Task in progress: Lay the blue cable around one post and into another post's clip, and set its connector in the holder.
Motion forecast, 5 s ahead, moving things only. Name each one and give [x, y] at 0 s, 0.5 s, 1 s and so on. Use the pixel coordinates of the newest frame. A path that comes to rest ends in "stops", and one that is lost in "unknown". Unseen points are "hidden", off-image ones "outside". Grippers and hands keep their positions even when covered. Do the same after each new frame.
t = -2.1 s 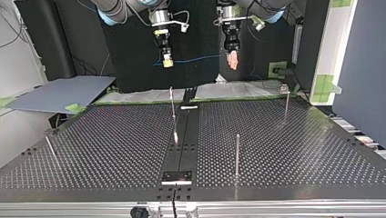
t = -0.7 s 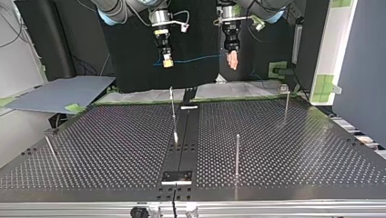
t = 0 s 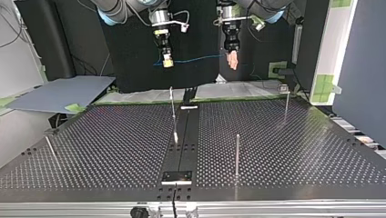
blue cable: [192, 60] [192, 60] [193, 57] [195, 55] [195, 54] [194, 53] [193, 52] [191, 64] [190, 82] [189, 100] [197, 115]
robot's left gripper: [232, 59] [232, 59] [232, 59] [233, 59] [231, 58] [229, 48] [229, 47] [230, 59] [236, 81] [256, 109] [285, 128]
robot's right gripper: [168, 63] [168, 63] [168, 63] [174, 57] [174, 56] [174, 56] [176, 54] [168, 65] [159, 85] [144, 100] [144, 112]

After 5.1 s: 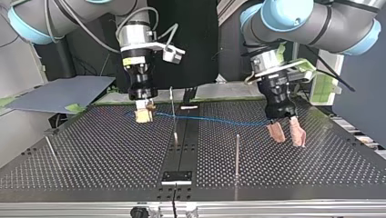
blue cable: [199, 118] [201, 130] [192, 151] [187, 161] [188, 153] [188, 144] [188, 135] [187, 124] [187, 114] [185, 109] [185, 107]
robot's left gripper: [285, 132] [287, 149] [285, 165] [273, 170] [264, 154] [258, 149] stops
robot's right gripper: [147, 115] [154, 126] [135, 150] [127, 162] [133, 145] [131, 134] [138, 112] [133, 91] [132, 71] [131, 54] [127, 60]

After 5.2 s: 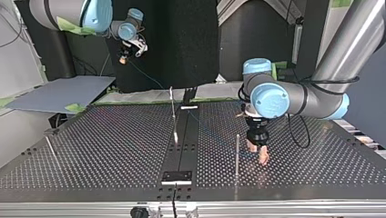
blue cable: [185, 107] [184, 103] [184, 104] [188, 96] [193, 95] [194, 97] [194, 99] stops
robot's right gripper: [125, 59] [119, 55] [123, 45] [127, 42] [129, 51] [125, 58] [127, 69] [121, 79] [117, 82] [122, 77] [121, 77]

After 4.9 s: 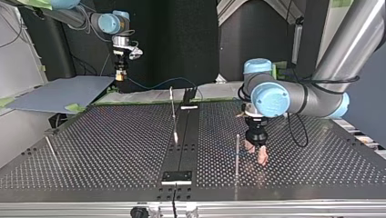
robot's left gripper: [256, 149] [256, 150] [251, 148] [244, 142] [247, 141] [252, 141] [252, 136] [257, 140] [262, 142] [268, 146] [277, 143]

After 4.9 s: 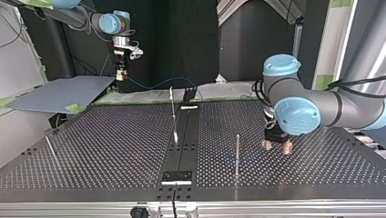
blue cable: [197, 104] [198, 102] [197, 101] [199, 99] [199, 98] [198, 97] [199, 98] [203, 101] [205, 105] [201, 105] [198, 104]
robot's left gripper: [276, 144] [270, 145] [265, 138] [261, 136] [258, 137] [260, 140] [258, 139] [279, 152] [286, 164] [272, 161] [260, 158]

